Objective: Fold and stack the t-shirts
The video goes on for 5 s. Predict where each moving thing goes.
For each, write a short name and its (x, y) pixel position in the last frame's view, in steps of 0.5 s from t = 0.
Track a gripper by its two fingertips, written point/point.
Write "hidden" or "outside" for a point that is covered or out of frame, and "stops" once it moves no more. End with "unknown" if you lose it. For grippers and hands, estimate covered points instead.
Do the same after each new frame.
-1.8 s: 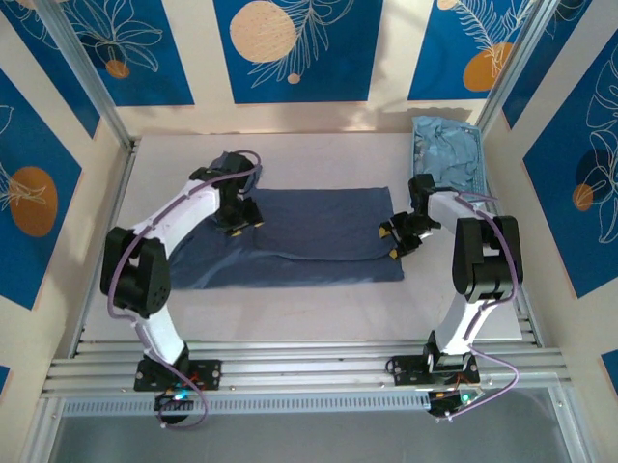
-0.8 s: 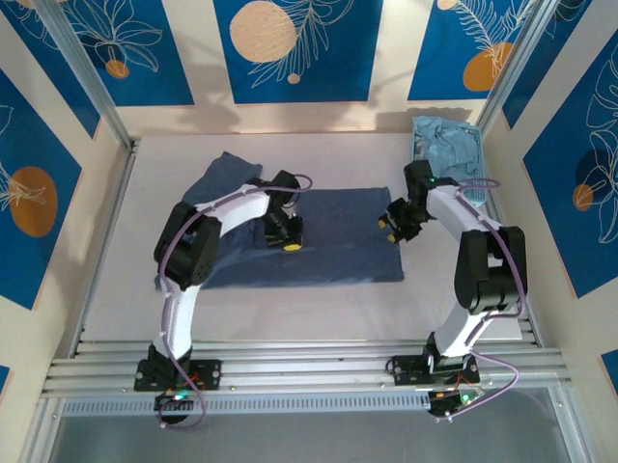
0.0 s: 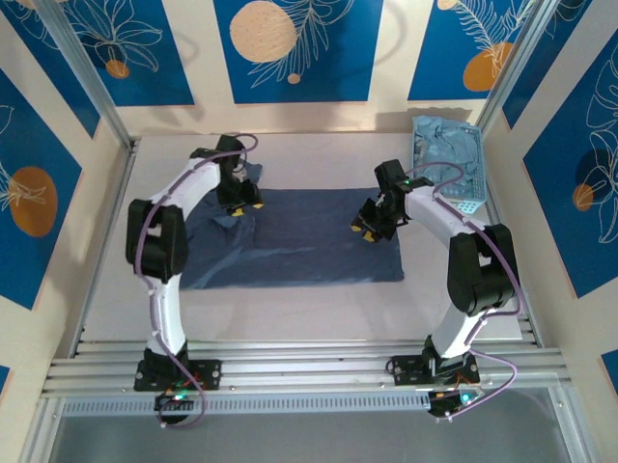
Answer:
dark blue t-shirt: (280, 233) (280, 233) (280, 233) (280, 233) (280, 233) (280, 233) (280, 235) (278, 242) (277, 248) stops
robot's left gripper: (245, 212)/(259, 207) (248, 217)/(263, 218) (250, 222)/(253, 223) (255, 224)/(255, 224) (261, 227)/(265, 229) (220, 230)/(234, 229) (181, 274)/(188, 270) (177, 288)/(185, 283) (176, 215)/(190, 206) (209, 169)/(222, 163) (214, 167)/(228, 161)
robot's right gripper: (356, 229)/(364, 235) (355, 229)/(363, 235) (356, 232)/(364, 238) (356, 233)/(364, 239) (355, 232)/(363, 239) (368, 243)/(377, 251) (382, 269)/(392, 277) (392, 281)/(402, 288) (368, 223)/(386, 233) (355, 191)/(371, 200) (352, 190)/(368, 198)

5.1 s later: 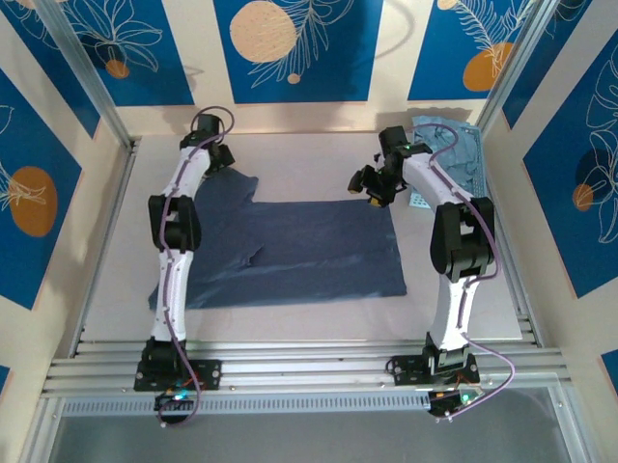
dark blue t-shirt: (277, 248) (277, 248) (277, 248) (277, 247) (277, 246) (277, 247) (277, 251) (278, 261) (278, 267) stops
robot's left gripper: (214, 167)/(227, 161) (219, 174)/(226, 170) (221, 174)/(221, 174) (221, 153)/(221, 153) (225, 164)/(225, 164) (225, 169)/(225, 169) (208, 196)/(208, 196) (189, 233)/(189, 233) (183, 264)/(184, 264) (185, 272)/(185, 272) (187, 283)/(187, 283)
robot's right gripper: (352, 192)/(368, 200) (352, 190)/(367, 200) (360, 190)/(375, 199) (375, 191)/(389, 197) (379, 196)/(391, 200) (384, 198)/(384, 198) (387, 205)/(388, 206) (395, 227)/(396, 227) (395, 243)/(396, 243) (398, 245)/(399, 245) (399, 249)/(400, 250)

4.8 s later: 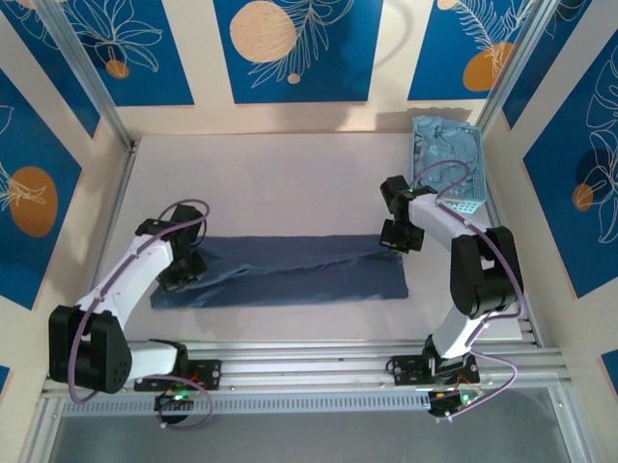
robot's left gripper: (186, 283)/(186, 283) (188, 267)/(188, 267) (184, 282)/(194, 279) (191, 239)/(201, 234) (173, 251)/(180, 246) (181, 245)/(192, 237) (216, 271)/(227, 265) (225, 273)/(225, 273) (231, 295)/(237, 291) (199, 275)/(208, 268) (230, 282)/(231, 281)
robot's right gripper: (399, 249)/(400, 249) (399, 251)/(400, 251) (398, 249)/(412, 253) (381, 237)/(387, 239) (377, 244)/(383, 247) (369, 237)/(375, 239) (358, 231)/(366, 234) (357, 230)/(365, 232) (357, 232)/(365, 234) (352, 237)/(360, 240) (340, 238)/(348, 241)

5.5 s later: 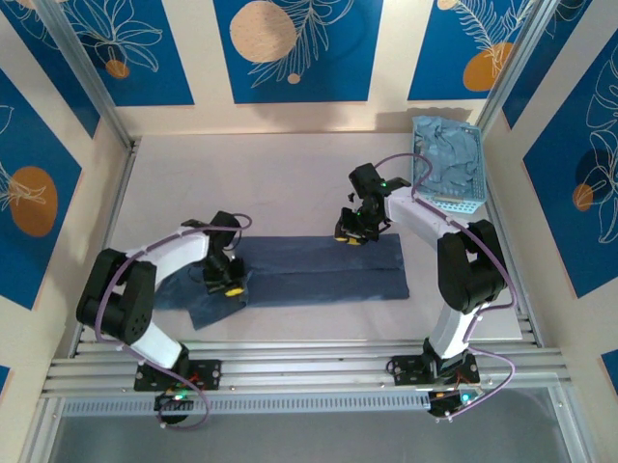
robot's left gripper: (238, 292)/(238, 292) (253, 295)/(254, 295) (243, 277)/(257, 273) (169, 265)/(182, 256) (174, 263)/(180, 259) (173, 259)/(173, 259) (167, 278)/(177, 270) (175, 283)/(185, 274) (180, 273)/(180, 273) (173, 261)/(173, 261) (176, 243)/(176, 243)

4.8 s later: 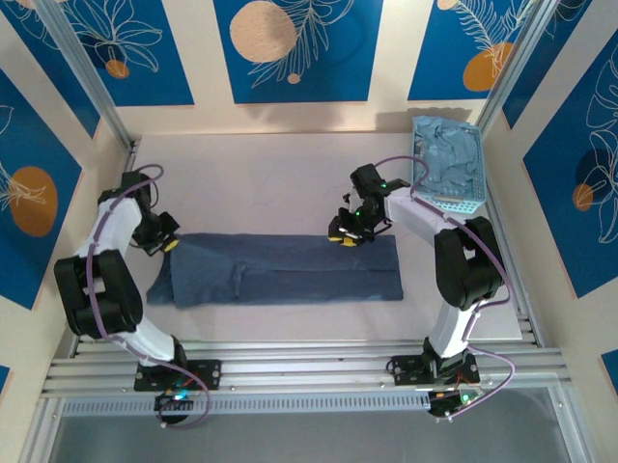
dark blue t-shirt: (275, 269) (275, 269) (275, 269) (281, 263) (311, 234) (315, 233) (314, 235) (307, 232) (291, 224) stops
robot's left gripper: (172, 245)/(173, 245) (177, 244)/(177, 244) (167, 246)/(184, 237) (204, 277)/(212, 271) (249, 187)/(256, 181) (285, 167)/(293, 159) (286, 176)/(294, 168) (292, 211)/(299, 204) (280, 197)/(290, 188) (245, 270)/(262, 262) (249, 315)/(265, 307)
robot's right gripper: (332, 238)/(341, 241) (335, 240)/(344, 243) (359, 239)/(368, 243) (365, 252)/(374, 255) (375, 260)/(384, 265) (338, 290)/(348, 295) (347, 255)/(357, 263) (336, 253)/(344, 259) (313, 260)/(321, 265) (325, 268)/(341, 277) (325, 297)/(343, 306)

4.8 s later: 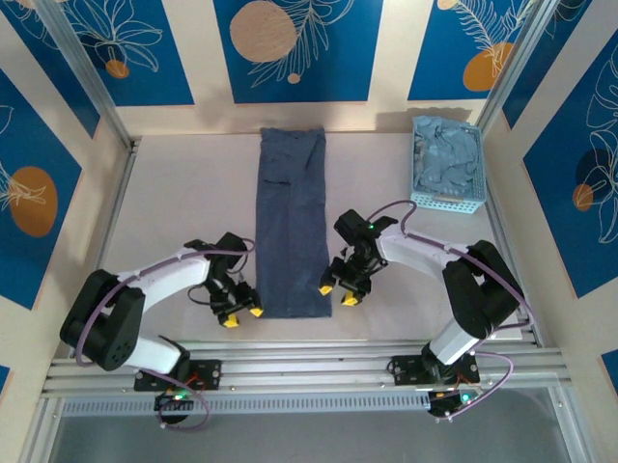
dark blue t-shirt: (293, 224) (293, 224) (293, 225) (292, 225) (292, 227) (292, 218) (292, 207) (292, 198) (292, 198) (292, 198) (292, 191)
robot's left gripper: (239, 323)/(257, 315) (255, 315)/(259, 313) (262, 314)/(262, 314) (263, 315)/(263, 315) (266, 314)/(266, 314) (276, 254)/(276, 254) (270, 214)/(270, 214) (261, 205)/(271, 197) (248, 247)/(261, 237) (255, 264)/(268, 253) (264, 254)/(267, 252)
robot's right gripper: (325, 292)/(343, 301) (321, 304)/(338, 312) (318, 311)/(333, 318) (317, 304)/(318, 304) (322, 313)/(323, 313) (317, 251)/(317, 252) (316, 208)/(316, 209) (312, 190)/(325, 201) (321, 223)/(338, 234) (318, 249)/(332, 258) (317, 243)/(319, 244)

